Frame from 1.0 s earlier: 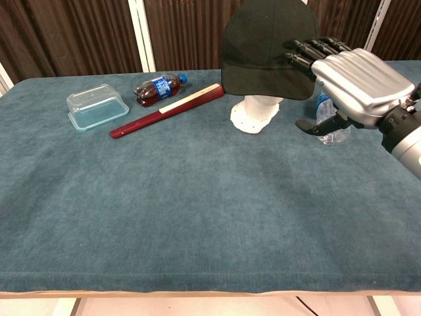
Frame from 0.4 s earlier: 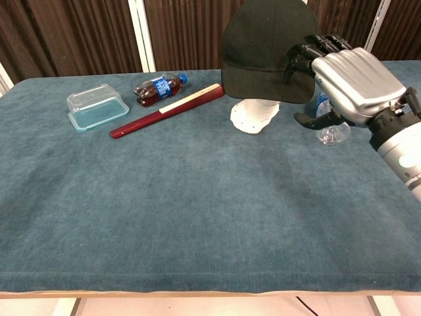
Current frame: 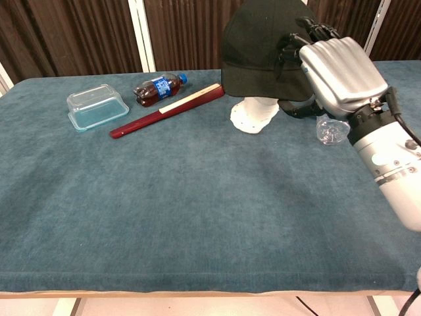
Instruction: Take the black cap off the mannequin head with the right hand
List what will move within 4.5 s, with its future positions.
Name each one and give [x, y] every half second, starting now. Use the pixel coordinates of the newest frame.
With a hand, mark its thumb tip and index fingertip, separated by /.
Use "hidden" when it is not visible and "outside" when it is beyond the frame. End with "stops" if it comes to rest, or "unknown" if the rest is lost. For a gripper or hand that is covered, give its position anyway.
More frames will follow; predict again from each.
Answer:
black baseball cap: [270, 44] [270, 42] [271, 32] [272, 13] [279, 3] [324, 7] [385, 39] [390, 84] [392, 121] [399, 145]
clear water bottle with blue label: [332, 115] [332, 115] [332, 115] [332, 115] [332, 115] [332, 115] [332, 115] [330, 115] [322, 114] [319, 114]
right robot hand: [279, 102]/[276, 77] [274, 93]/[277, 81] [282, 63]/[287, 57] [282, 32]/[287, 24] outside outside outside outside [411, 168]/[390, 123] outside

